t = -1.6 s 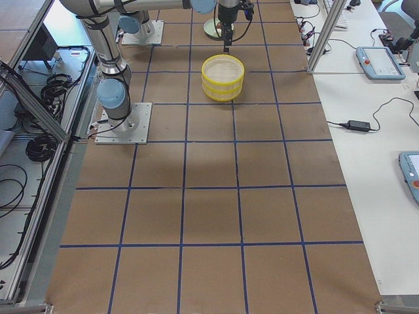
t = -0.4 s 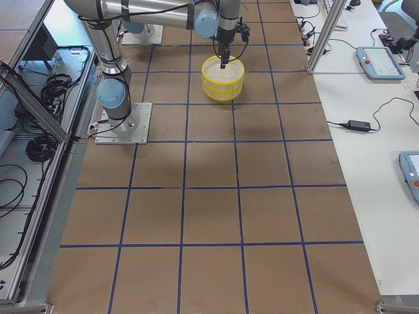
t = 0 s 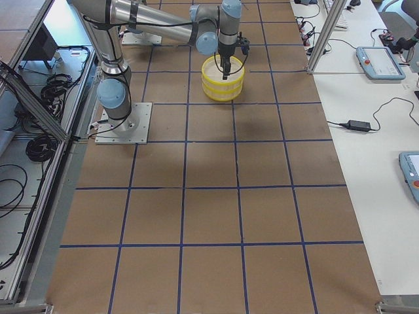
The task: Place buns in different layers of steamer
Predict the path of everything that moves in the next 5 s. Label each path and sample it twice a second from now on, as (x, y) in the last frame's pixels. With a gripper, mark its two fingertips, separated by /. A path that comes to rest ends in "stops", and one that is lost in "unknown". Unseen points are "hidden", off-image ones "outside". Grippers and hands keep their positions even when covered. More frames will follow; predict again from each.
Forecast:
yellow steamer top layer: (223, 73) (223, 73) (222, 72) (221, 68) (222, 66) (224, 65) (226, 64) (225, 68) (222, 70) stops
robot's left gripper: (223, 5)/(224, 13) (220, 14)/(220, 21) (219, 18)/(219, 25) (219, 23)/(218, 29) (217, 26)/(217, 31) (217, 27)/(217, 28) (220, 20)/(220, 20) (227, 22)/(228, 23) (227, 52)/(227, 52) (225, 63)/(227, 64) (227, 51)/(232, 56)
robot's right gripper: (223, 70)/(225, 82) (224, 76)/(226, 87) (225, 82)/(225, 85) (224, 80)/(224, 81) (227, 76)/(227, 77) (228, 77)/(228, 78) (228, 77)/(228, 78) (228, 81)/(228, 82) (225, 84)/(225, 85) stops

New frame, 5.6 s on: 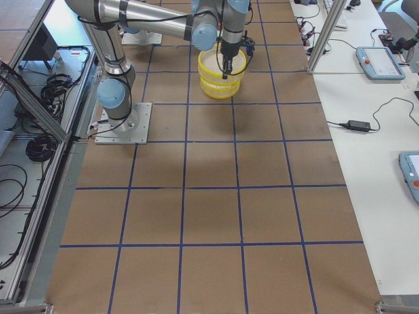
robot's left gripper: (228, 23)/(231, 30) (221, 14)/(225, 21) (219, 17)/(222, 23) (220, 21)/(221, 24) (222, 18)/(222, 19) (222, 12)/(222, 13) (222, 11)/(222, 12) (222, 11)/(222, 12) (222, 11)/(222, 12) (222, 11)/(222, 12) (225, 13)/(226, 14)
robot's right gripper: (225, 77)/(225, 78) (224, 76)/(224, 77) (222, 79)/(222, 80) (222, 80)/(222, 81) (222, 81)/(222, 82) (223, 82)/(223, 83) (224, 81)/(224, 82) (224, 82)/(224, 83) (224, 82)/(224, 83) (224, 79)/(224, 83) (228, 65)/(229, 77)

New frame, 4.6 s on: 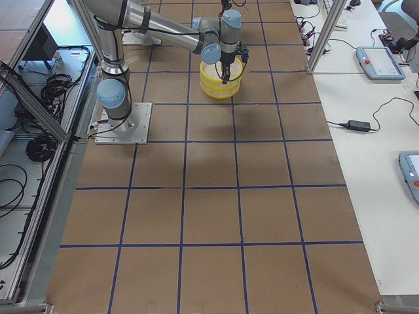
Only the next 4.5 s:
robot's left gripper: (222, 12)/(223, 12) (226, 15)/(227, 15) (224, 33)/(225, 34) (223, 55)/(224, 55) (221, 51)/(226, 56) (224, 39)/(231, 45) (225, 9)/(228, 16) outside outside outside
robot's right gripper: (224, 77)/(225, 82) (228, 62)/(230, 75) (228, 57)/(229, 70) (228, 56)/(229, 69) (228, 53)/(229, 66) (228, 51)/(229, 64) (228, 46)/(229, 59) (226, 42)/(227, 55) stops

